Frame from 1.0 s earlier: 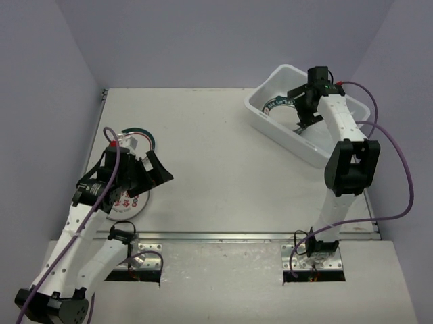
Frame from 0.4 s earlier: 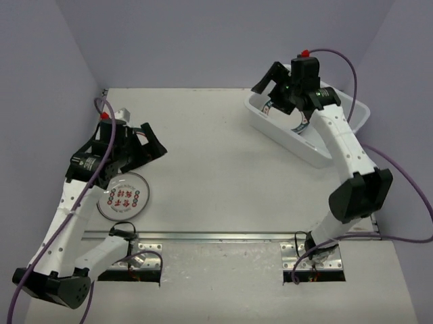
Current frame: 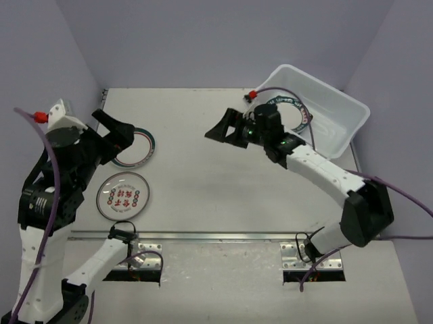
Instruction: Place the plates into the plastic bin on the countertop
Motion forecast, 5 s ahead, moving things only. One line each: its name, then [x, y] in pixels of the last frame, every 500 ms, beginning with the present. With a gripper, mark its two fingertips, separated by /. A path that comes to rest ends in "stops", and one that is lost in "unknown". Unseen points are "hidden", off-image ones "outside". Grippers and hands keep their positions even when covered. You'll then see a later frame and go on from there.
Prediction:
white plate with red characters: [123, 196] [123, 196] [123, 196] [142, 186] [232, 101] [287, 112] stops
robot's left gripper: [108, 140]/[133, 126] [103, 149]/[127, 133] [107, 159]/[130, 145] [115, 159]/[138, 146] [133, 154]/[156, 142] [143, 160]/[164, 151] [145, 167]/[167, 158] [138, 176]/[159, 160] [117, 184]/[127, 163] [125, 178]/[131, 162] [131, 165]/[131, 164]
robot's right gripper: [206, 134]/[222, 139] [153, 189]/[167, 191] [144, 189]/[147, 190] [163, 187]/[163, 187] [278, 91]/[278, 91] [299, 121]/[299, 121] [287, 111]/[295, 131] [279, 101]/[293, 120] [252, 132]/[272, 135] [244, 147]/[261, 150] [244, 144]/[261, 146]

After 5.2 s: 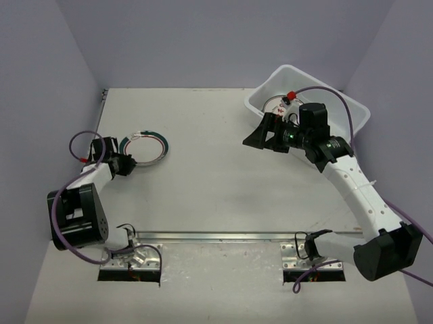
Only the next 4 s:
plate with green and red rim: [144, 148] [188, 153] [206, 152] [237, 131] [290, 111] [296, 108] [292, 109] [289, 112] [287, 113]
robot's left gripper: [136, 165]/[136, 164] [171, 160]/[171, 160] [182, 165]/[182, 165] [173, 148]/[184, 136] [152, 172]/[170, 161] [154, 176]/[172, 166] [153, 177]/[172, 168] [135, 147]/[159, 140] [112, 127]/[139, 118]
robot's right gripper: [245, 142]/[261, 145] [234, 139]/[246, 144] [229, 150]/[231, 152] [240, 144]/[240, 144] [312, 122]/[312, 122] [306, 114]/[306, 114] [291, 100]/[302, 120] [285, 101]/[307, 113] [305, 140]/[333, 141]

